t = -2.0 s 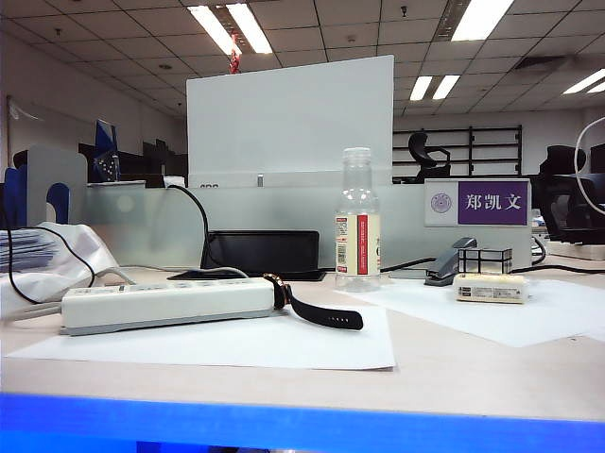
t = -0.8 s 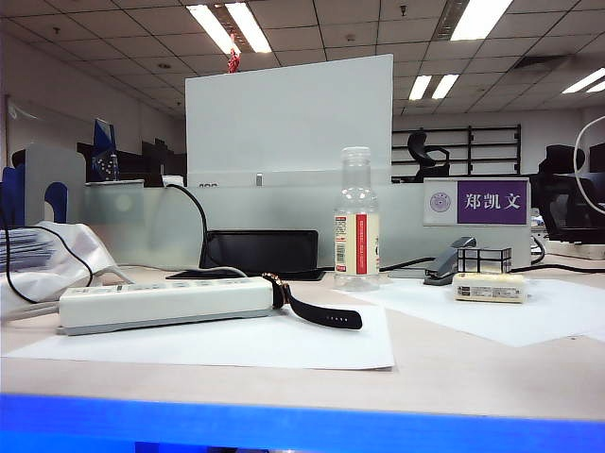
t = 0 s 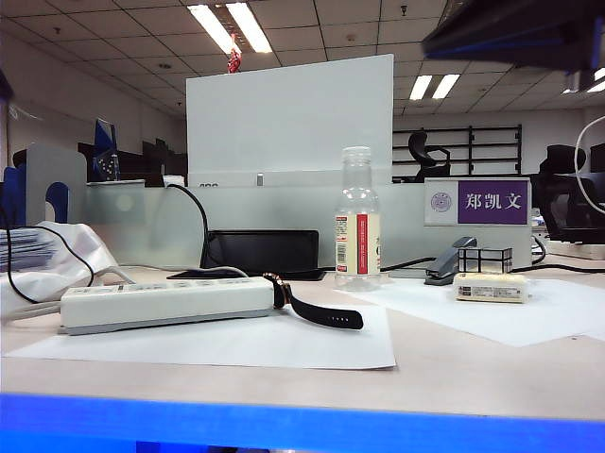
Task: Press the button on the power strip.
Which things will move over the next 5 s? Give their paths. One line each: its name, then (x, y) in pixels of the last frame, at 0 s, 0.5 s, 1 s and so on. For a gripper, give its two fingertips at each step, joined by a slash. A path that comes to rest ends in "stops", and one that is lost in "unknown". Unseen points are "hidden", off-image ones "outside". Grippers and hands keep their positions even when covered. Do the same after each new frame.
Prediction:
robot's left gripper: (7, 95)/(7, 95) (80, 240)/(80, 240) (97, 220)/(97, 220) (97, 253)/(97, 253) (105, 280)/(105, 280) (108, 280)/(108, 280) (104, 292)/(104, 292) (107, 303)/(107, 303) (110, 308)/(110, 308) (113, 301)/(113, 301) (121, 234)/(121, 234)
robot's right gripper: (421, 54)/(421, 54) (393, 75)/(393, 75) (393, 78)/(393, 78) (392, 75)/(392, 75) (392, 75)/(392, 75) (392, 75)/(392, 75) (392, 75)/(392, 75) (392, 75)/(392, 75) (392, 75)/(392, 75) (392, 74)/(392, 74) (390, 68)/(390, 68)

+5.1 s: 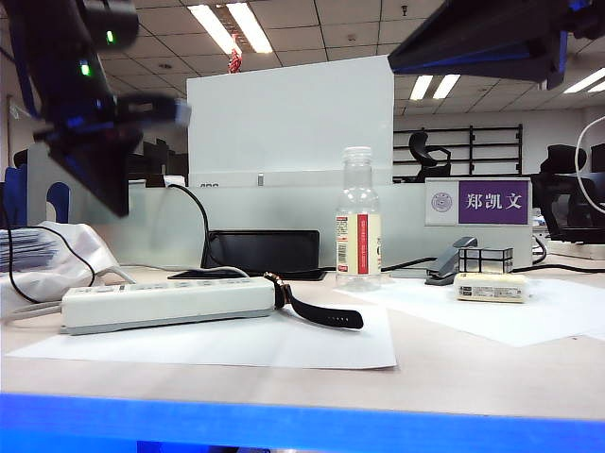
robot's left gripper: (123, 215)/(123, 215) (120, 164)/(120, 164) (60, 139)/(60, 139) outside outside outside outside outside outside outside outside
robot's right gripper: (389, 64)/(389, 64) (387, 58)/(387, 58) (386, 46)/(386, 46) outside outside outside outside outside outside outside outside

